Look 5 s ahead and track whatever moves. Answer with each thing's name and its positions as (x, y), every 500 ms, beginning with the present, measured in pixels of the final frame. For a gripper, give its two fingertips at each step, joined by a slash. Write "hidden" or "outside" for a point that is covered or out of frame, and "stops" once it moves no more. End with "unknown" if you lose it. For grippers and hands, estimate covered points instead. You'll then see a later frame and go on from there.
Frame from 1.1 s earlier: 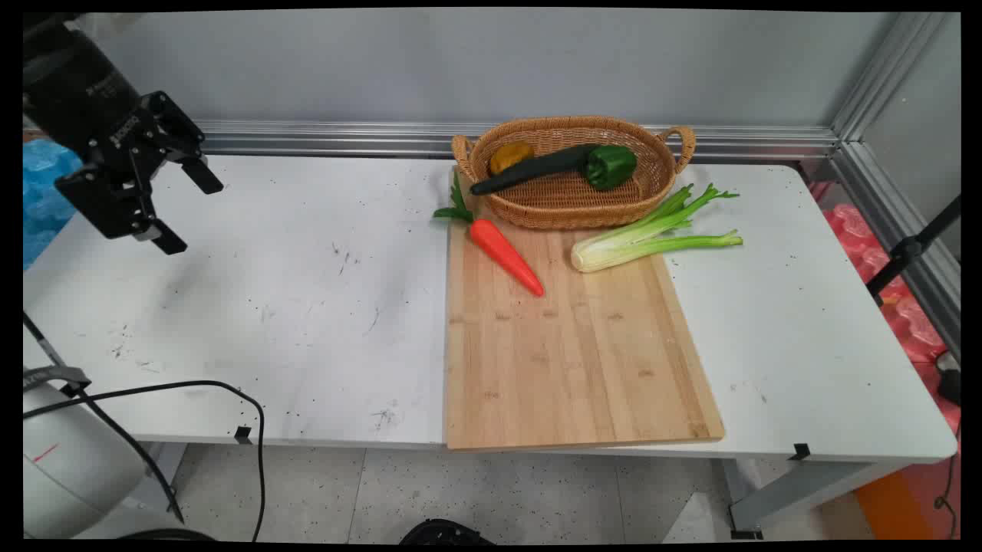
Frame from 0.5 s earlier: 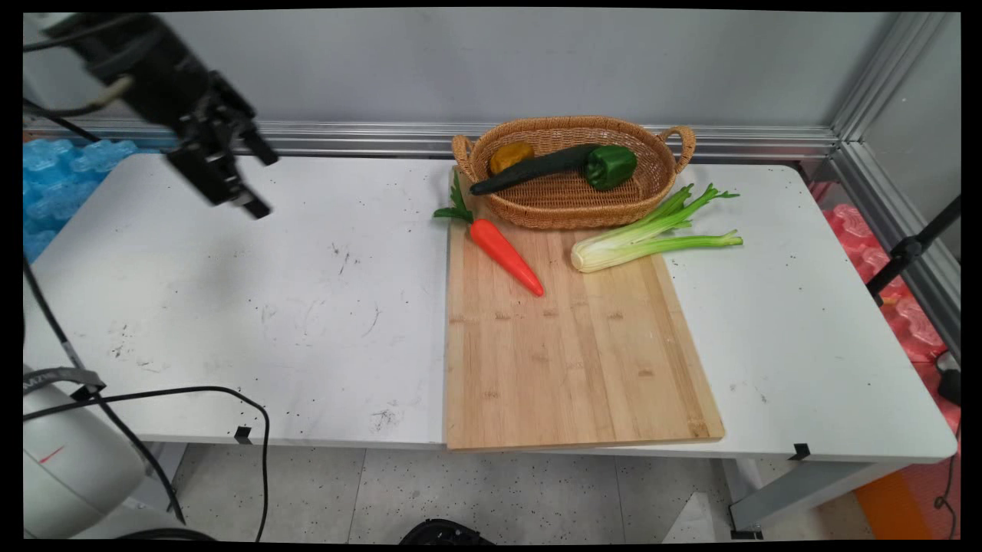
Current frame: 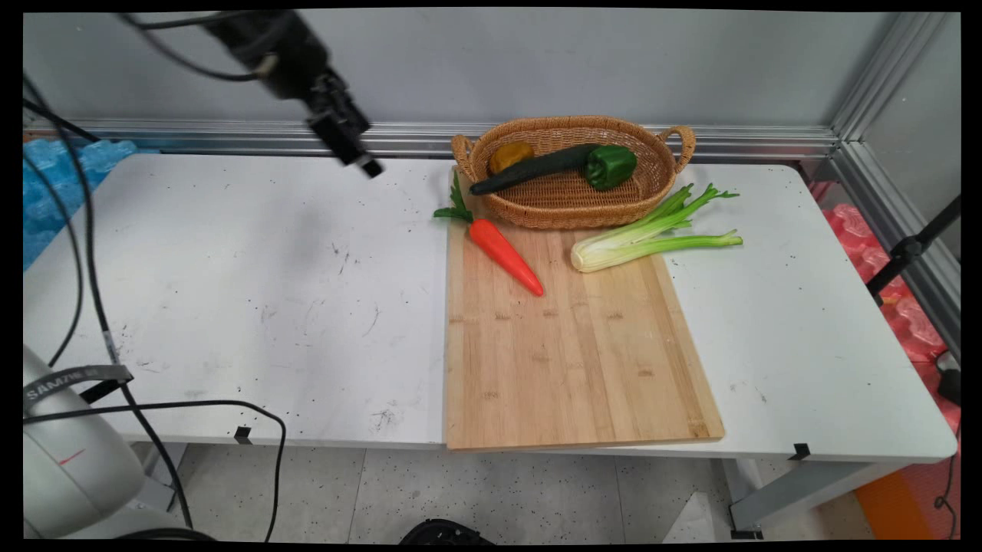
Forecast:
dark green cucumber: (539, 166) (539, 166) (539, 166) (539, 166) (539, 166) (538, 166) (537, 160) (540, 135) (553, 115) (565, 127) (563, 172)
black robot gripper: (376, 172)/(364, 129) (462, 152)/(439, 117) (513, 147)/(493, 117) (544, 159)/(529, 128) (563, 176)/(549, 144) (570, 182)/(557, 152) (564, 166)/(558, 149) (569, 143)/(563, 125) (586, 125)/(579, 105) (602, 141)/(594, 118) (608, 187)/(600, 161)

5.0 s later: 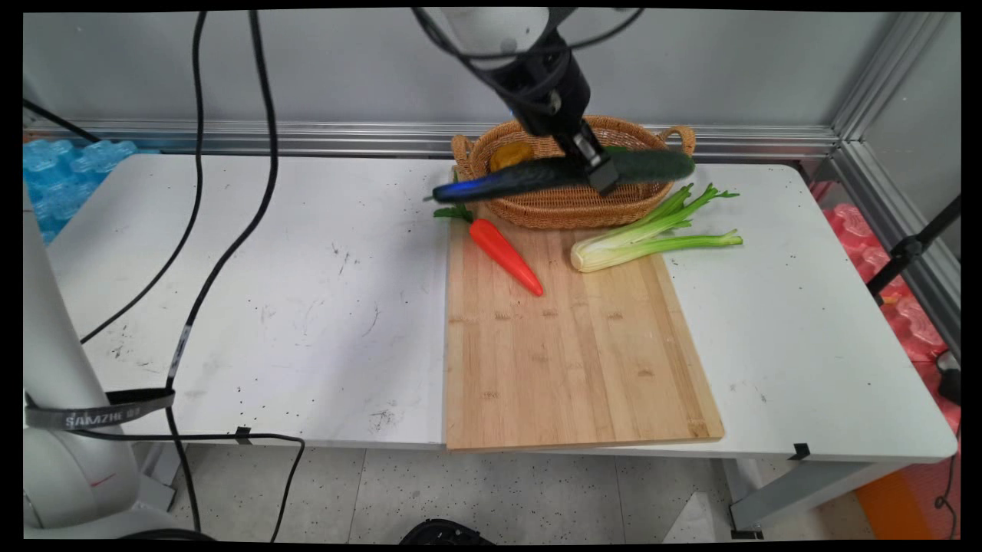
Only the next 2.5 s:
dark green cucumber: (563, 172) (565, 224) (567, 277) (570, 322) (572, 340) (574, 351)
black robot gripper: (608, 187)/(600, 161) (606, 241)/(598, 215) (604, 294)/(596, 268) (603, 341)/(594, 315) (602, 358)/(594, 332) (601, 370)/(594, 343)

